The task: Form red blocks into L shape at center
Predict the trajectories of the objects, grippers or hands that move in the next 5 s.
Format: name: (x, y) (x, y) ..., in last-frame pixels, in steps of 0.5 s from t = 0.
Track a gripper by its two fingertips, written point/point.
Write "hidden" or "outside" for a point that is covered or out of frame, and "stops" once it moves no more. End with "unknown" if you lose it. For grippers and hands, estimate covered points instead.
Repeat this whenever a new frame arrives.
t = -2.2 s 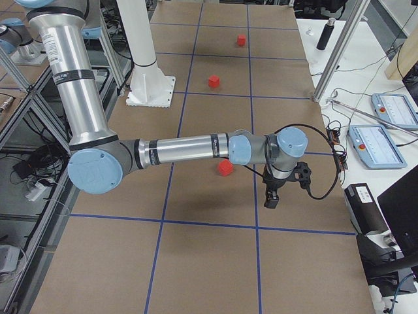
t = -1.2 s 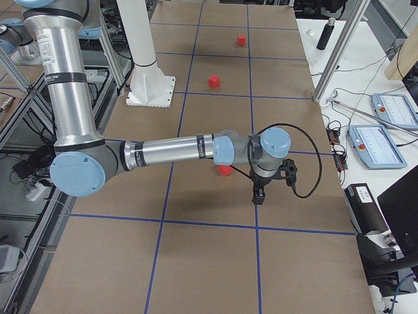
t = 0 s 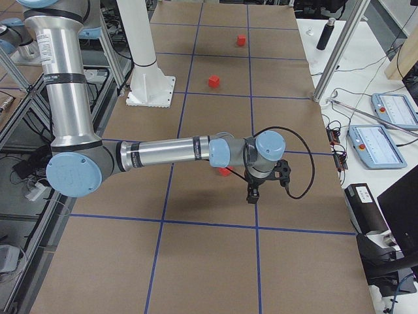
red cube: (225, 168) (225, 168) (225, 168) (225, 168) (225, 168) (225, 168) (225, 168) (225, 167) (225, 166) (225, 147) (224, 121)
robot's right gripper: (247, 176)/(249, 198) (241, 167)/(246, 187) (232, 154)/(238, 172) (228, 151)/(236, 167) (226, 152)/(234, 166) (223, 155)/(232, 168) (221, 160)/(231, 171) (221, 162)/(231, 173) (222, 162)/(229, 169) (230, 139)/(234, 147) (228, 107)/(230, 115)

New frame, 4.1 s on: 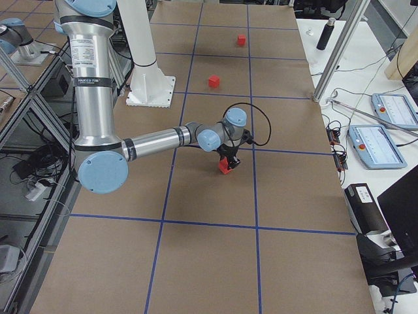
red cube: (225, 166) (225, 140) (224, 114) (222, 94) (218, 90) (214, 92) (214, 92) (213, 92) (213, 92) (213, 92) hidden
robot's left gripper: outside outside outside outside outside outside outside outside/(233, 2) (231, 15)/(233, 20) (223, 43)/(231, 47) (210, 61)/(221, 65)
robot's right gripper: (222, 159)/(229, 167) (232, 131)/(236, 139) (226, 101)/(227, 109) (221, 87)/(221, 94) (216, 85)/(216, 92) (214, 86)/(213, 93) (213, 87)/(212, 93) (213, 83)/(213, 93) (220, 79)/(220, 91) (232, 92)/(233, 106) (234, 101)/(235, 115)

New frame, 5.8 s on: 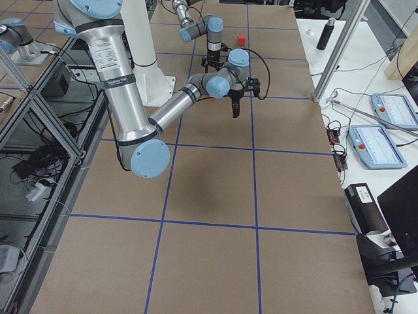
robot's left gripper: (205, 74)/(217, 78) (205, 75)/(216, 80) (207, 74)/(219, 79) (209, 76)/(219, 80) (212, 78)/(219, 81) (222, 74)/(227, 77) (228, 81)/(231, 86) (226, 83)/(227, 88) (222, 86)/(222, 91) stops

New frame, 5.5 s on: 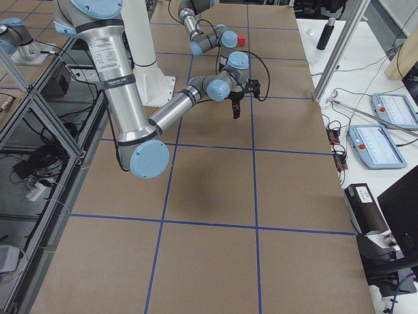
robot's left gripper: (222, 87)/(221, 92) (222, 85)/(221, 92) (226, 69)/(226, 76) (232, 36)/(231, 43) (237, 24)/(238, 31) (243, 27)/(245, 33) (242, 32)/(245, 37) (241, 35)/(243, 41) (240, 37)/(242, 42) (243, 37)/(245, 41) (239, 45)/(245, 47)

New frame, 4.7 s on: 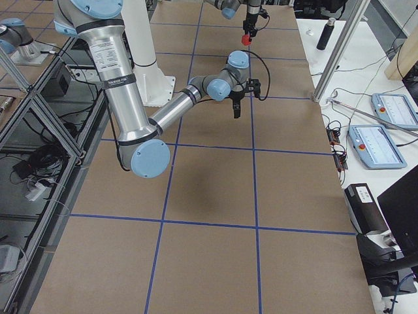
robot's left gripper: (244, 38)/(248, 41) (235, 51)/(242, 53) (227, 65)/(235, 65) (221, 77)/(228, 77) (216, 81)/(224, 82) stops

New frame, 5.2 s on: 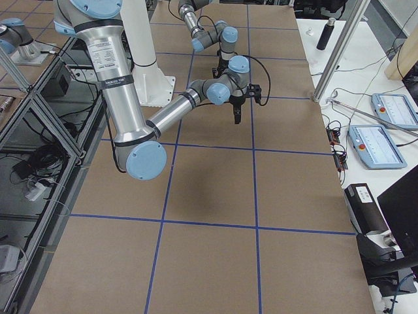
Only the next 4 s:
robot's left gripper: (216, 84)/(224, 84) (214, 82)/(227, 83) (212, 66)/(225, 69) (221, 34)/(227, 40) (235, 9)/(236, 15) (237, 1)/(237, 7) stops
robot's right gripper: (236, 109)/(237, 123) (236, 109)/(237, 123) (244, 114)/(245, 129) (259, 135)/(261, 151) (265, 169)/(268, 189) (261, 187)/(266, 209) (259, 191)/(263, 214) (257, 194)/(261, 216) (256, 194)/(260, 217)

